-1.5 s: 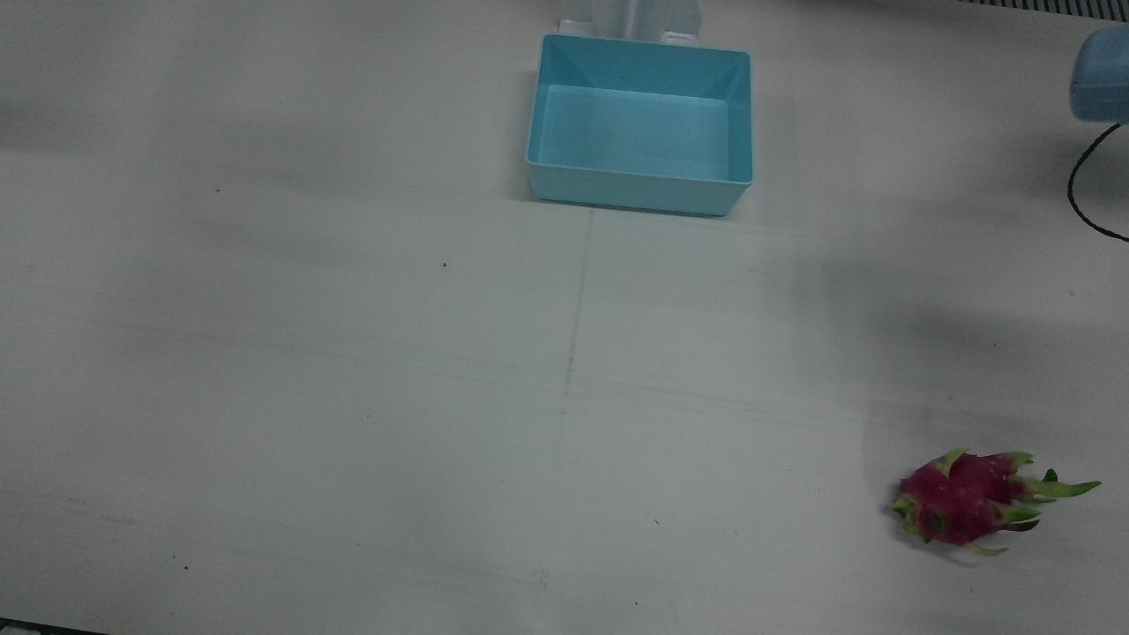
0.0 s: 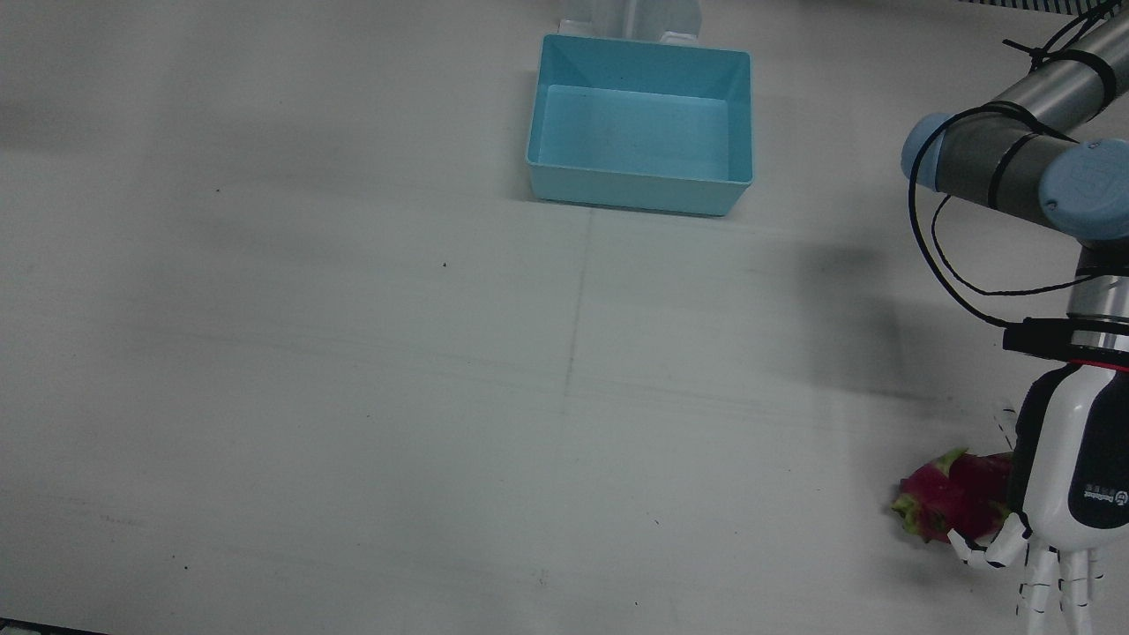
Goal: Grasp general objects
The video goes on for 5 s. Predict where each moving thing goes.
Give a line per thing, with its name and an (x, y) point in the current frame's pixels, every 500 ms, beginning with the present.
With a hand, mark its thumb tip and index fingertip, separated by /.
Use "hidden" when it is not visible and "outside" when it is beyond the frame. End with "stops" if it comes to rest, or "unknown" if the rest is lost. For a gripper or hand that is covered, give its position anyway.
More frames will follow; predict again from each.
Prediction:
pink dragon fruit: (976, 499) (976, 499) (976, 499) (976, 500) (977, 500) (974, 498) (946, 479) (918, 460) (880, 411) (807, 256) (726, 133)
white five-fingered robot hand: (953, 534)/(1034, 633) (938, 532)/(1011, 630) (924, 529)/(989, 625) (922, 520)/(971, 594) (921, 512)/(954, 563) (916, 501)/(934, 533) (893, 472)/(902, 506) (870, 443)/(870, 479) (838, 383)/(828, 422) (775, 215)/(751, 252) (698, 83)/(666, 120)

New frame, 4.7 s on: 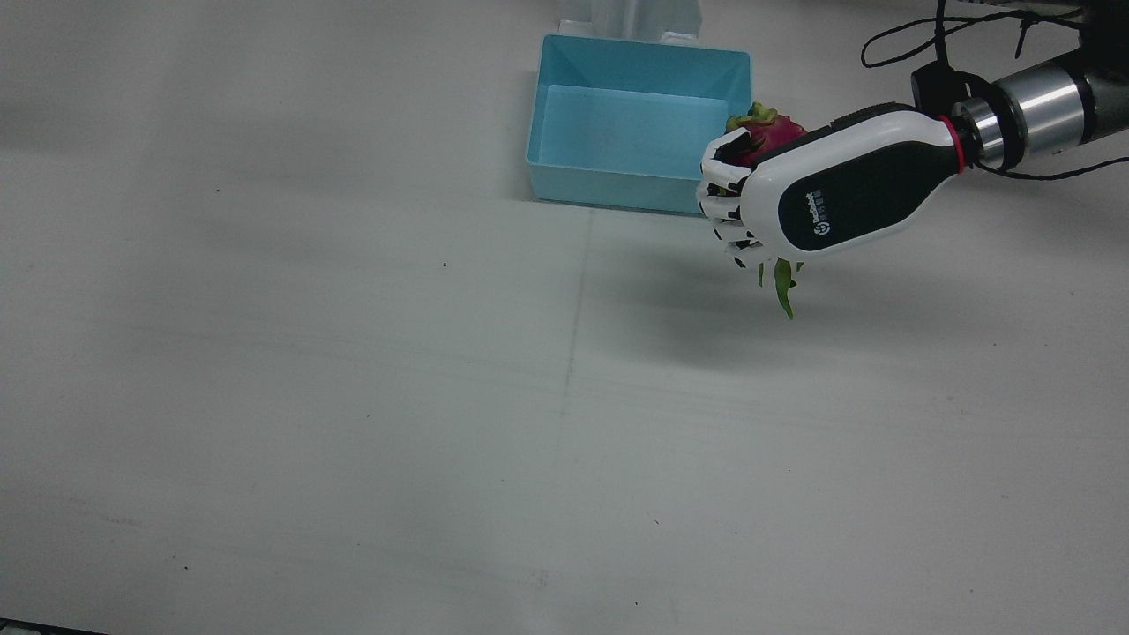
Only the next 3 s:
pink dragon fruit: (771, 180) (684, 89) (604, 5) (607, 15) (593, 103) stops
white five-fingered robot hand: (744, 132)/(713, 169) (656, 39)/(624, 76) outside outside outside (771, 194)/(730, 242) outside

